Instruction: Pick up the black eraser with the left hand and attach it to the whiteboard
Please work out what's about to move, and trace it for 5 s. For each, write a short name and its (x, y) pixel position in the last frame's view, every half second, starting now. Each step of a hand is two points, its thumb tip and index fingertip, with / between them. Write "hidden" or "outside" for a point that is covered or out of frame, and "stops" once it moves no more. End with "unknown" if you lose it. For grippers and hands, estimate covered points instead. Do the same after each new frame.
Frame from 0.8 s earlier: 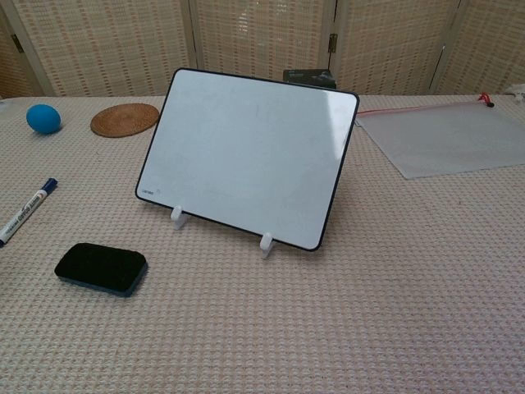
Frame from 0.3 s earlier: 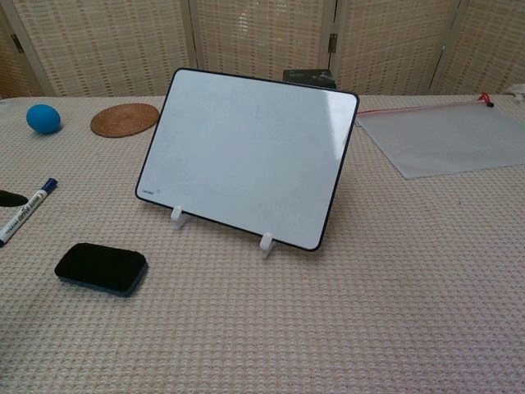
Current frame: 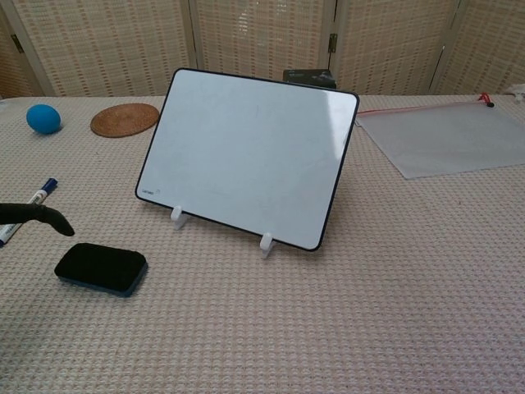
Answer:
black eraser: (101, 269) (101, 269) (101, 269) (101, 269) (100, 270) (113, 245) (162, 177) (220, 164) (252, 169) (263, 175) (271, 172)
left robot hand: (0, 275)/(71, 233) (73, 264)/(125, 221) (74, 284)/(129, 234) (80, 289)/(125, 248) (85, 284)/(119, 250) (100, 259)/(129, 225) (156, 196)/(171, 155) (214, 182)/(227, 142) (249, 186)/(262, 148) (261, 191)/(273, 155) (267, 194)/(285, 146)

